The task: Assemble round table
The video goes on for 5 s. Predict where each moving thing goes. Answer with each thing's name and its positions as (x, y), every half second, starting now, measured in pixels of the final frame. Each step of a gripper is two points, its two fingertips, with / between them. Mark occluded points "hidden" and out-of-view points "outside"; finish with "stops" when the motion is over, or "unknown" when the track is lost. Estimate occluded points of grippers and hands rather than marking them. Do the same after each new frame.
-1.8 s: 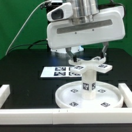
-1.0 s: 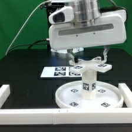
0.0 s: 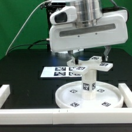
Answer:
gripper: (79, 64)/(102, 61) (79, 64)/(102, 61) (77, 66)/(100, 63) (78, 67)/(101, 64) (82, 67)/(97, 65) (83, 66)/(98, 66) (83, 66)/(95, 66) (88, 65)/(92, 68) (86, 62)/(94, 66) (84, 58)/(100, 59) (80, 59)/(102, 58)

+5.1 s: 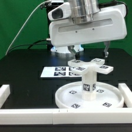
gripper: (80, 59)/(102, 57) (78, 60)/(101, 58) (77, 62)/(101, 60) (80, 67)/(103, 65) (80, 69)/(102, 66) (82, 68)/(98, 67) (84, 67)/(97, 68) (85, 67)/(93, 69) (88, 66)/(91, 70) (87, 57)/(97, 59) (81, 61)/(102, 60)

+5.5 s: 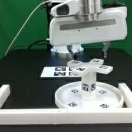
gripper: (77, 60)/(101, 58) (77, 63)/(100, 59) (76, 65)/(99, 62) (79, 66)/(102, 62) (79, 69)/(101, 66) (80, 69)/(100, 67) (82, 68)/(98, 68) (84, 67)/(97, 69) (87, 66)/(94, 70) (86, 63)/(97, 68) (82, 59)/(103, 60)

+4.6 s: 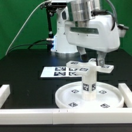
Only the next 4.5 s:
gripper: (86, 61)/(99, 65) (81, 60)/(103, 60) (79, 62)/(103, 59) (80, 65)/(101, 62) (78, 67)/(99, 64) (80, 70)/(100, 67) (82, 69)/(98, 68) (82, 69)/(97, 70) (85, 68)/(95, 71) (87, 67)/(94, 71)

